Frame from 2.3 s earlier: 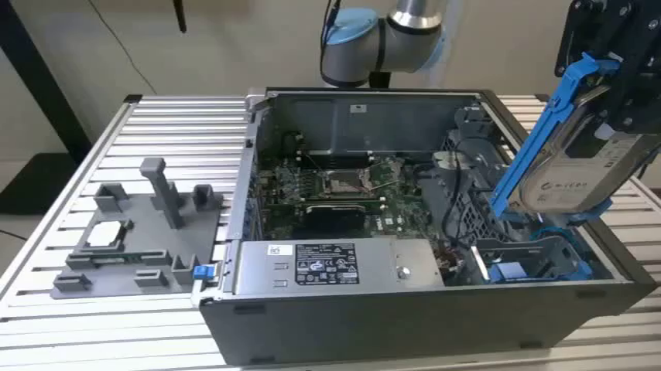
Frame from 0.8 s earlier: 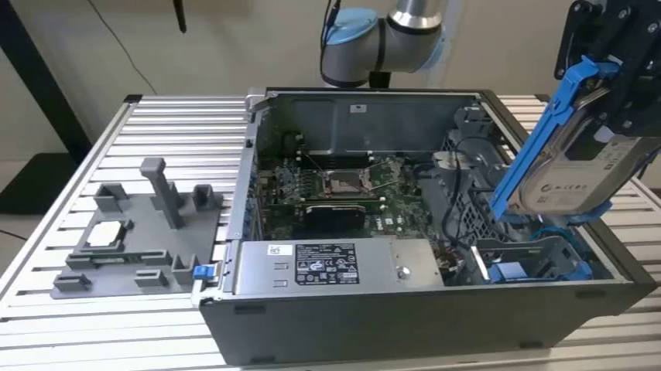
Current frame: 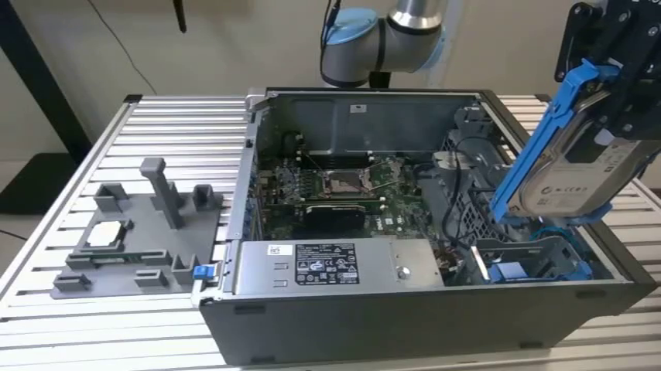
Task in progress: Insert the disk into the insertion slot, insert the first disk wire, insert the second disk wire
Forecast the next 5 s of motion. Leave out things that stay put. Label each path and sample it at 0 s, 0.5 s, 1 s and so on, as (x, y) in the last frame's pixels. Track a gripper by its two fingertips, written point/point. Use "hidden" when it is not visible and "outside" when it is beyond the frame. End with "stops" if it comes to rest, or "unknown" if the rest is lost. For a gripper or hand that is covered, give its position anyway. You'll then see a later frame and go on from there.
hard disk in blue caddy: (581, 151) (581, 154) (581, 157) (579, 164) (577, 172) (573, 179) (570, 184) (568, 188) (566, 192) (564, 196) (562, 200)
gripper: (568, 150)/(568, 150) (568, 152)/(568, 152) (568, 155)/(568, 155) (568, 162)/(568, 162) (565, 170)/(565, 170) (562, 176)/(562, 176) (560, 181)/(560, 181) (558, 185)/(558, 185) (555, 189)/(555, 189) (553, 194)/(553, 194) (553, 194)/(553, 194)

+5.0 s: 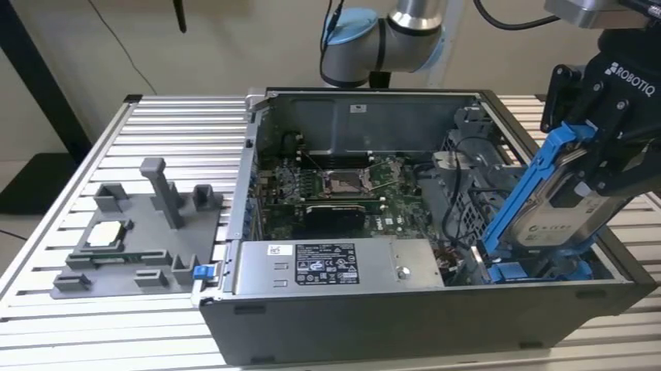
hard disk in blue caddy: (562, 200) (560, 202) (559, 203) (557, 205) (556, 207) (553, 210) (551, 214) (548, 218) (545, 222) (539, 232) (531, 245)
gripper: (553, 194)/(553, 194) (553, 194)/(553, 194) (552, 194)/(552, 194) (549, 194)/(549, 194) (548, 198)/(548, 198) (546, 201)/(546, 201) (544, 204)/(544, 204) (541, 207)/(541, 207) (537, 213)/(537, 213) (533, 218)/(533, 218) (531, 221)/(531, 221)

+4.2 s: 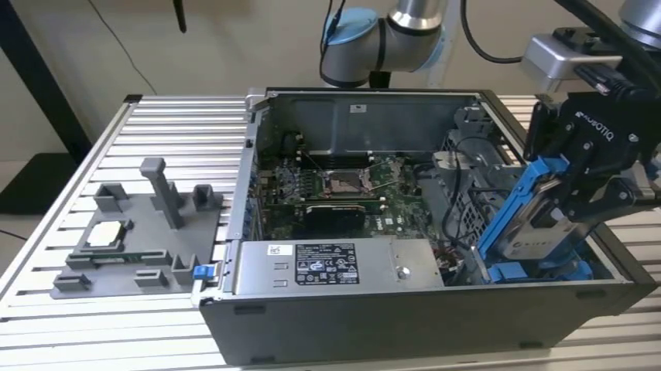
hard disk in blue caddy: (544, 224) (536, 237) (528, 250) (522, 261) (517, 270) (513, 277) stops
gripper: (535, 215)/(535, 215) (531, 221)/(531, 221) (531, 221)/(531, 221) (518, 183)/(562, 247) (519, 178)/(563, 241) (517, 171)/(561, 232) (512, 164)/(553, 223) (509, 162)/(549, 219) (507, 164)/(546, 222) (506, 166)/(545, 223) (518, 200)/(518, 200)

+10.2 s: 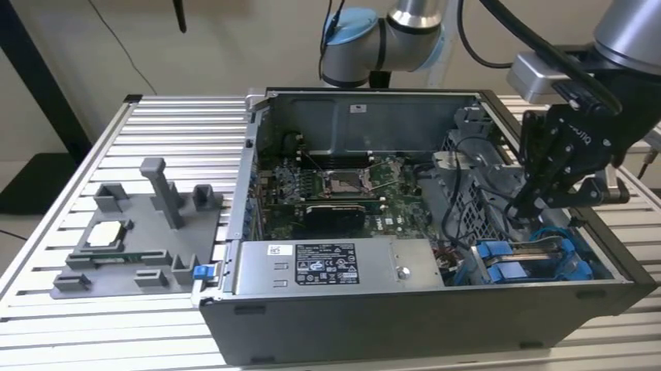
black disk cable: (494, 193) (495, 193) (497, 193) (499, 194) (501, 195) (503, 196) (504, 197) stops
gripper: (525, 210)/(525, 210) (525, 213)/(525, 213) (528, 216)/(528, 216) (530, 220)/(530, 220) (535, 225)/(535, 225) (538, 229)/(538, 229) (538, 229)/(538, 229) (538, 231)/(538, 231) (539, 234)/(539, 234) (540, 239)/(540, 239) (542, 240)/(542, 240)

